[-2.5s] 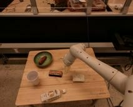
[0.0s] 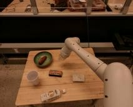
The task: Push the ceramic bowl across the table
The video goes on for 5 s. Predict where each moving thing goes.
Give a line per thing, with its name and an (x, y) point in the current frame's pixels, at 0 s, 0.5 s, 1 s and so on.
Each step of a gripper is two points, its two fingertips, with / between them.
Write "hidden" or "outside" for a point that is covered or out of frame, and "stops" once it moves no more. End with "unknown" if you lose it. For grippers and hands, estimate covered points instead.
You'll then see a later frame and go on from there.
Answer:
green ceramic bowl: (43, 60) (43, 60) (43, 60) (43, 60) (43, 60) (43, 60) (46, 60) (48, 60) (51, 60) (53, 60) (56, 60)
brown oblong food item: (42, 60) (42, 60) (42, 60) (42, 60) (42, 60) (42, 60) (45, 60) (47, 60) (50, 60) (52, 61) (55, 61)
robot's right gripper: (60, 61)/(58, 58) (59, 61)/(57, 59) (58, 62)/(57, 60) (59, 62)/(57, 58) (54, 53)/(53, 53) (49, 50)/(48, 49) (49, 54)/(49, 53) (49, 57)/(49, 57) (49, 58)/(49, 58) (54, 58)/(54, 57) (59, 58)/(58, 58)

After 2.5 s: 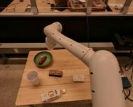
green ceramic bowl: (43, 60) (46, 60) (48, 60) (51, 60) (53, 60) (56, 60) (58, 60) (61, 60) (63, 60) (65, 60) (68, 60)
brown oblong food item: (42, 60) (45, 60) (47, 60) (50, 60) (52, 61) (55, 61) (57, 61) (60, 61) (62, 61) (65, 61) (67, 61)
robot's right gripper: (49, 50)/(48, 49) (49, 54)/(49, 53) (49, 57)/(49, 57) (49, 58)/(49, 58) (54, 58)/(54, 57) (59, 58)/(58, 58) (64, 59)/(64, 58) (69, 60)/(69, 59) (74, 60)/(74, 59) (75, 60)/(74, 59) (74, 60)/(73, 59)

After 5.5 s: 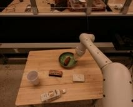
green ceramic bowl: (68, 60) (68, 60) (69, 60) (69, 60) (70, 61) (70, 61) (70, 61) (71, 61) (71, 61) (70, 61) (73, 62)
brown oblong food item: (67, 61) (68, 61) (68, 62) (68, 62) (69, 62) (69, 62) (70, 62) (70, 62) (70, 62) (70, 62) (72, 63)
robot's right gripper: (75, 60)/(74, 59) (74, 60)/(73, 60) (71, 63)/(70, 63) (71, 63)/(70, 62) (75, 62)/(75, 61) (76, 61)/(75, 60) (75, 60)/(75, 59) (76, 60)/(75, 59) (75, 60)/(74, 59) (74, 63)/(74, 63) (76, 65)/(75, 65)

